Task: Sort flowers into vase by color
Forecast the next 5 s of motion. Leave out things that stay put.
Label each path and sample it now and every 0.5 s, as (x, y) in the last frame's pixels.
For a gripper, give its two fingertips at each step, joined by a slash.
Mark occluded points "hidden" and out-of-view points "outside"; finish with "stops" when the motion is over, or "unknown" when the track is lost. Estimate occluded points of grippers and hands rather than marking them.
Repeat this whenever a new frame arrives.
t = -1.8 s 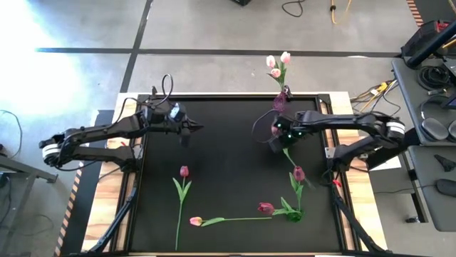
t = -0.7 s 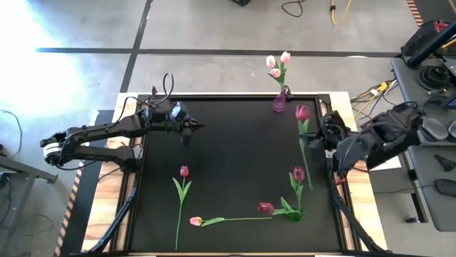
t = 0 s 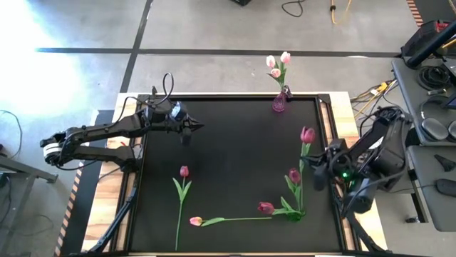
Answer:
dark red tulip: (304, 161) (300, 171) (300, 176) (301, 176) (297, 172) stops
robot's right gripper: (301, 156)/(301, 156) (296, 166)/(297, 166) (297, 176)/(298, 174) (299, 180)/(303, 175) (298, 170)/(301, 167) (293, 163)/(300, 159) (296, 166)/(301, 161) (302, 160)/(306, 153) (314, 141)/(316, 134) (307, 153)/(311, 147) (296, 163)/(303, 155)

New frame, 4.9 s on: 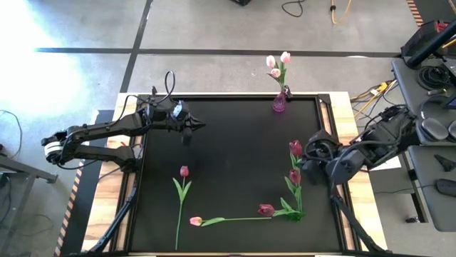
dark red tulip: (297, 172) (296, 172) (296, 176) (297, 182) (300, 186) (304, 191) stops
dark red tulip: (279, 211) (279, 211) (280, 214) (282, 219) stops
robot's left gripper: (206, 125)/(206, 125) (206, 125)/(206, 125) (206, 125)/(206, 125) (206, 125)/(206, 125) (206, 125)/(206, 125) (206, 126)/(206, 126) (206, 124)/(206, 124) (206, 123)/(206, 123) (204, 127)/(204, 127) (203, 148)/(203, 148) (211, 199)/(211, 199)
robot's right gripper: (296, 164)/(303, 156) (297, 160)/(299, 157) (297, 171)/(297, 170) (299, 176)/(299, 175) (302, 182)/(302, 182) (303, 188)/(308, 182) (307, 185)/(310, 179) (300, 136)/(301, 135) (301, 112)/(301, 112) (295, 114)/(295, 114) (303, 113)/(303, 113)

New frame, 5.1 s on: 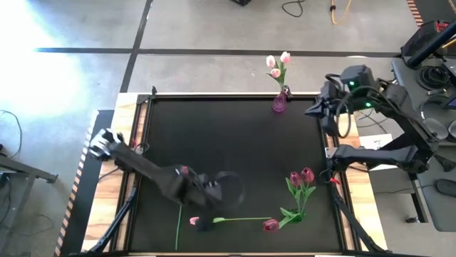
light pink tulip: (224, 221) (224, 221) (224, 223) (224, 226) (219, 205) (223, 161) (235, 124) (243, 109) (245, 109) (248, 106) (246, 115)
robot's left gripper: (212, 205)/(212, 205) (215, 221)/(216, 226) (210, 222)/(210, 229) (204, 228)/(204, 228) (199, 224)/(199, 224) (208, 179)/(208, 179) (230, 140)/(230, 140) (240, 124)/(240, 124) (244, 122)/(244, 122) (242, 118)/(242, 118) (243, 107)/(242, 105)
robot's right gripper: (305, 114)/(305, 114) (312, 115)/(312, 115) (313, 116)/(313, 116) (313, 115)/(313, 115) (312, 114)/(312, 114) (305, 106)/(305, 106) (291, 102)/(291, 99) (260, 109)/(260, 101) (245, 115)/(244, 108) (242, 112)/(242, 112) (242, 108)/(242, 108)

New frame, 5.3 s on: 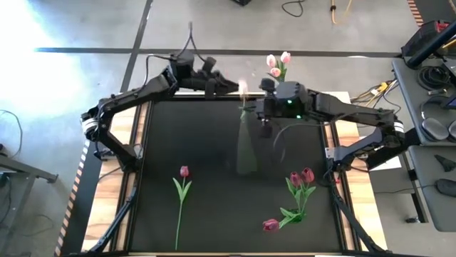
light pink tulip: (245, 121) (270, 96) (289, 77) (296, 69) (303, 60) (301, 65) (297, 67) (294, 69) (292, 70) (290, 71) (288, 73)
robot's left gripper: (240, 90)/(240, 93) (237, 91)/(238, 96) (234, 94)/(235, 100) (220, 96)/(222, 101) (214, 97)/(216, 102) stops
robot's right gripper: (245, 106)/(245, 106) (271, 81)/(271, 81) (287, 70)/(288, 70) (305, 51)/(305, 51) (305, 56)/(305, 56) (304, 60)/(304, 60) (298, 62)/(298, 62) (294, 63)/(294, 63) (293, 64)/(293, 64) (290, 67)/(291, 67) (289, 68)/(296, 67)

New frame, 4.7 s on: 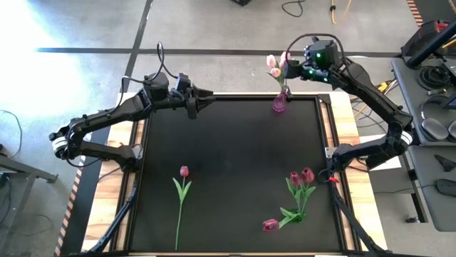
robot's right gripper: (286, 67)/(290, 68) (293, 67)/(299, 66) (295, 57)/(303, 55) (301, 53)/(311, 45) (279, 76)/(285, 66) (273, 69)/(278, 61) (266, 69)/(275, 57) (265, 64)/(271, 55) (275, 62)/(276, 61) (280, 65)/(281, 64) (280, 69)/(285, 63)

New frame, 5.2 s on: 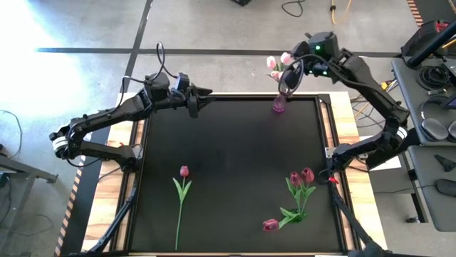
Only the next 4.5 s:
robot's left gripper: (213, 93)/(216, 98) (210, 103)/(214, 107) (198, 141)/(198, 141) (181, 180)/(186, 181) (178, 185)/(184, 185) (185, 185)/(189, 185) (193, 181)/(193, 181) (191, 173)/(192, 174) (177, 182)/(184, 182) (181, 183)/(183, 183)
robot's right gripper: (283, 66)/(291, 58) (304, 70)/(308, 65) (315, 86)/(315, 86) (315, 89)/(315, 89) (314, 87)/(314, 87) (312, 88)/(312, 88) stops

